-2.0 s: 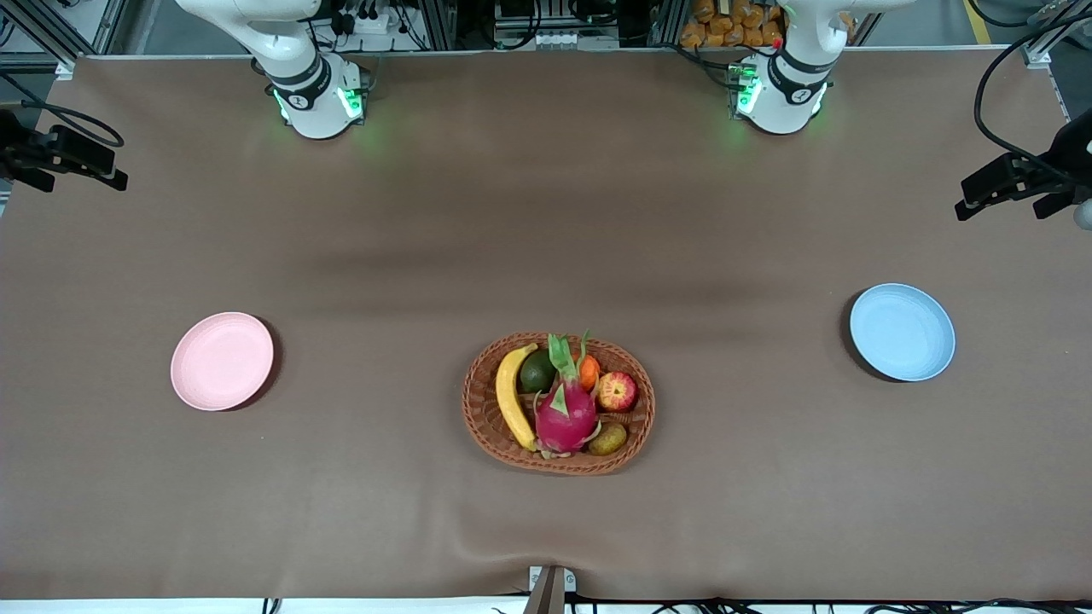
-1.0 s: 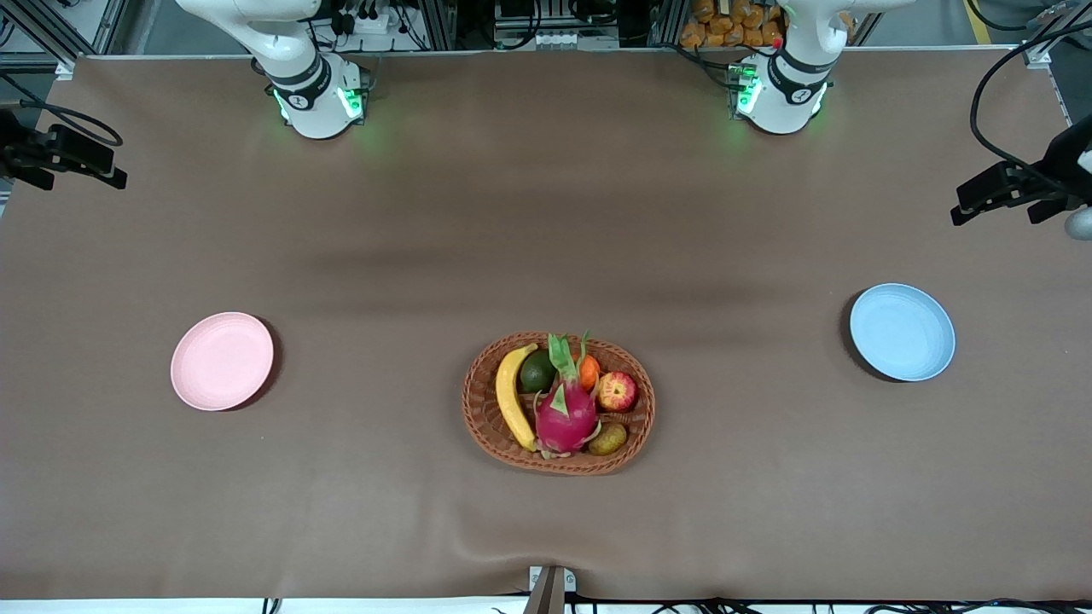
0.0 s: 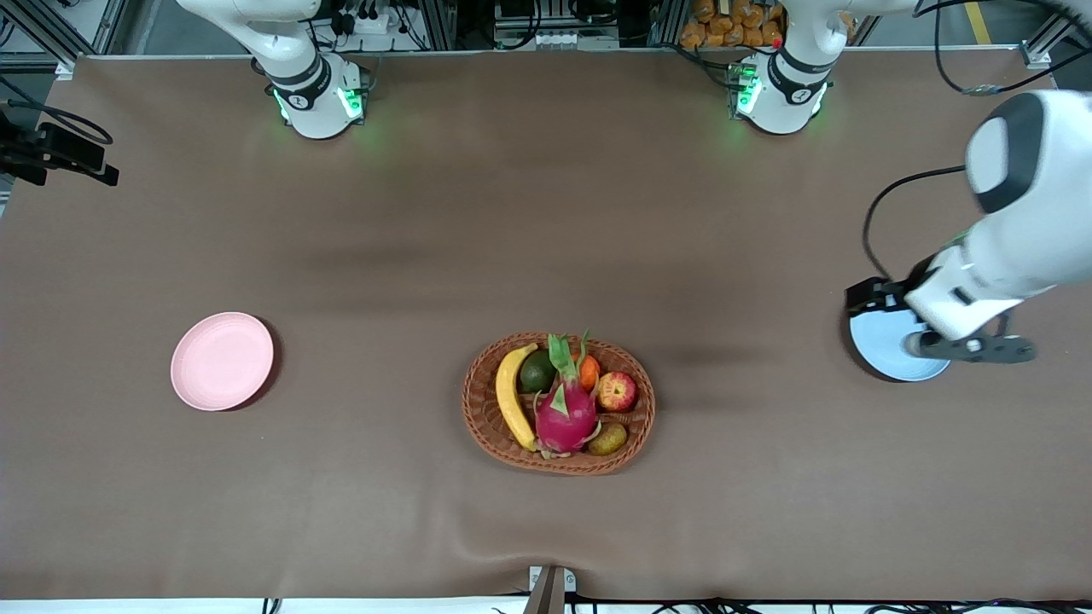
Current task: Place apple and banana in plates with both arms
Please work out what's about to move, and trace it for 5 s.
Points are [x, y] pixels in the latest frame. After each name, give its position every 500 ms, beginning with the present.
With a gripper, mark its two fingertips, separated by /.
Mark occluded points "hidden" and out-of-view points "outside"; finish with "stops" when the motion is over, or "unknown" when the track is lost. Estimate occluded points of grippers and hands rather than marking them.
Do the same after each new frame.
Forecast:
robot's left gripper: [852, 312]/[914, 316] [777, 340]/[835, 353] [707, 356]/[755, 381] [653, 370]/[693, 405] [624, 374]/[660, 411] [607, 372]/[640, 409] [602, 370]/[634, 407] [602, 372]/[633, 408] [598, 371]/[628, 406] [601, 379]/[624, 408] [608, 384]/[632, 414]
robot's right gripper: [48, 179]/[115, 179] [49, 181]/[115, 181] [51, 189]/[117, 189] [54, 197]/[120, 197] [55, 198]/[120, 197] [55, 198]/[120, 197] [57, 202]/[121, 202] stops

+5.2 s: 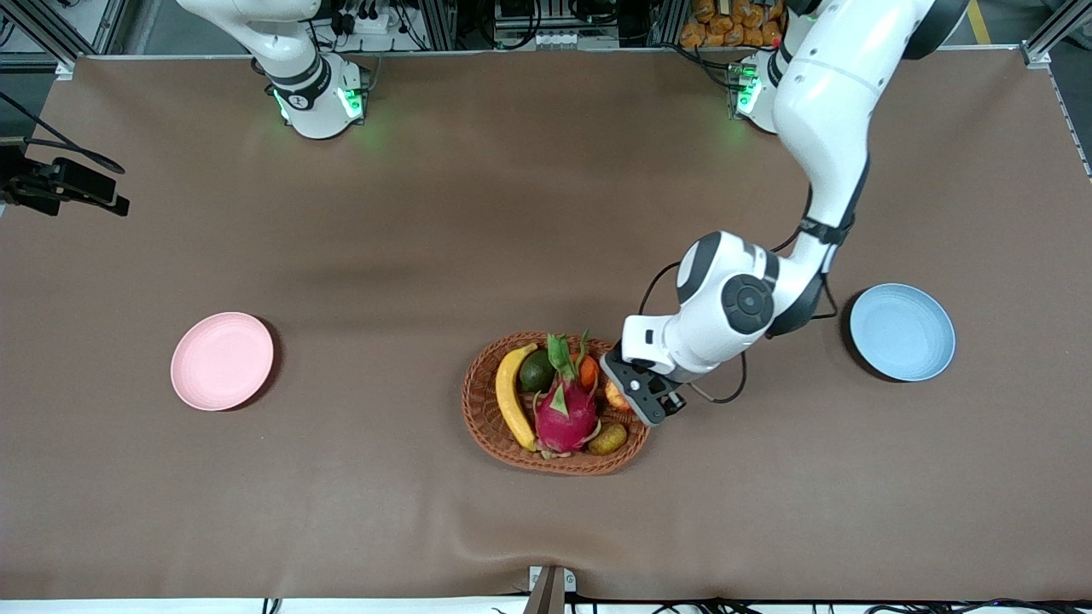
red-yellow apple: [625, 392] [708, 386] [803, 359] [894, 333] [917, 328] [916, 326] [914, 321] stops
robot's left gripper: [615, 375]/[638, 406] [699, 372]/[729, 401] [801, 355]/[834, 375] [883, 327]/[919, 341] [910, 323]/[946, 333] [903, 321]/[939, 330] [902, 316]/[937, 325] [897, 314]/[938, 324] [910, 323]/[957, 337] [938, 338]/[991, 356] [955, 348]/[1011, 368]
robot's right gripper: [61, 209]/[125, 209] [104, 227]/[167, 223] [223, 315]/[280, 309] [353, 333]/[406, 337] [426, 358]/[476, 362] [454, 380]/[502, 384] [471, 387]/[504, 391] [487, 383]/[519, 389] [490, 382]/[521, 387] [492, 383]/[522, 387] [491, 387]/[511, 390]

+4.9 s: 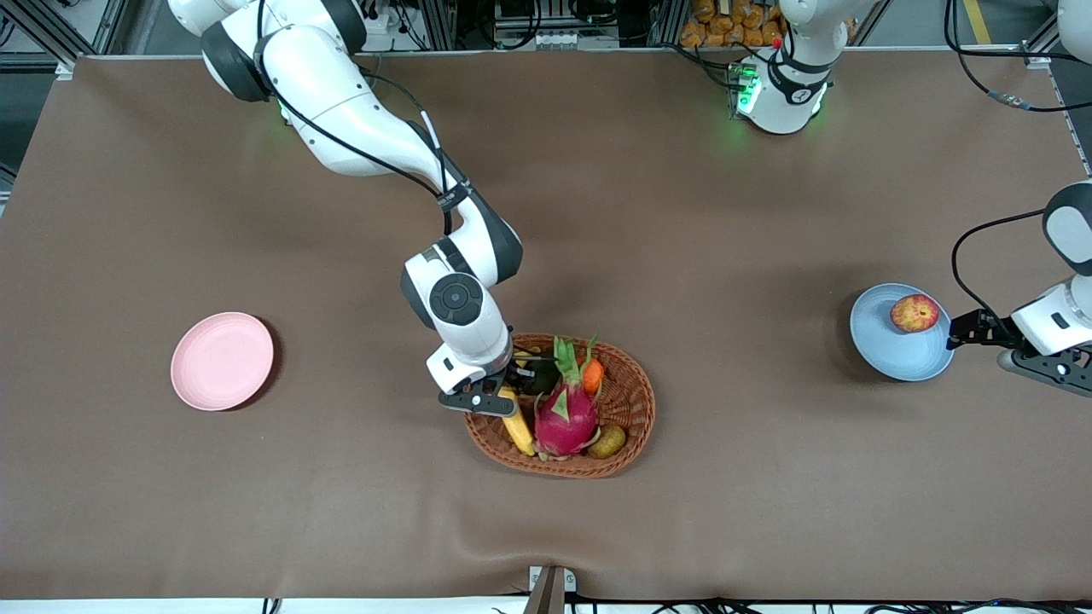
yellow banana: [510, 403] [484, 406] [410, 412] [302, 403] [242, 386] [213, 365] [204, 369] [196, 370] stops
robot's left gripper: [953, 347]/[1008, 366] [944, 349]/[1001, 371] [930, 314]/[993, 338] [963, 259]/[1032, 277] [999, 169]/[1073, 182] [963, 175]/[1038, 180] [966, 186]/[1043, 187] stops
robot's right gripper: [496, 387]/[516, 389] [467, 389]/[487, 393] [395, 393]/[417, 397] [286, 384]/[309, 390] [204, 349]/[226, 354] [192, 335]/[212, 340] [168, 337]/[200, 343] [184, 338]/[237, 340] [159, 311]/[216, 312] [91, 257]/[157, 249] [45, 221]/[112, 219]

